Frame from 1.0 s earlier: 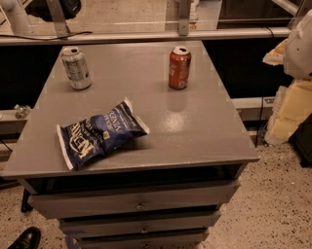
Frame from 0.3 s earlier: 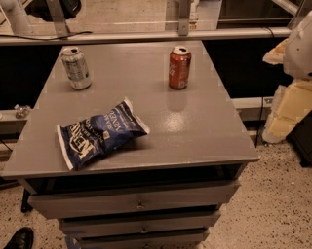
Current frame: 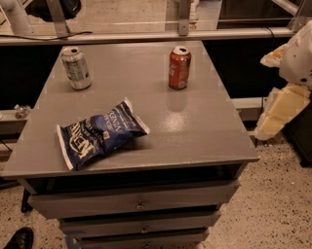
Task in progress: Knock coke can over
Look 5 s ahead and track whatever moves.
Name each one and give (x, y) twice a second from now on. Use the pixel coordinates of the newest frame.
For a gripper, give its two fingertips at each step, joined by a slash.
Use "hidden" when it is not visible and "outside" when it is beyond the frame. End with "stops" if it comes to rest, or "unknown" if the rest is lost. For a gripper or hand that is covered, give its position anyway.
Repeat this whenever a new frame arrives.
red coke can: (180, 68) (180, 68) (180, 68) (180, 68) (180, 68) (180, 64) (176, 55) (172, 48) (169, 51) (176, 60) (178, 79)
robot gripper: (256, 136)/(261, 61) (230, 122)/(244, 63) (205, 103)/(227, 59) (185, 92)/(207, 60) (170, 82)/(188, 60) (169, 73)/(179, 59) (167, 64)/(173, 52) (167, 61)/(170, 46) (171, 67)/(168, 48) (182, 76)/(172, 57) (189, 91)/(173, 76)

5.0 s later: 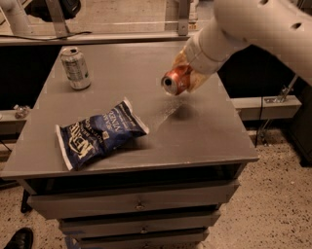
red coke can: (178, 79) (179, 100) (182, 107) (183, 110) (183, 110) (182, 110) (182, 110) (176, 108) (167, 106) stops
robot gripper: (189, 91)/(173, 76) (191, 109)/(171, 93) (195, 114)/(170, 99) (196, 116)/(170, 103) (196, 116)/(168, 105) (201, 117)/(163, 104) (219, 118)/(152, 95) (219, 117)/(151, 95) (220, 116)/(152, 96) (220, 113)/(151, 95) (223, 107)/(155, 86)

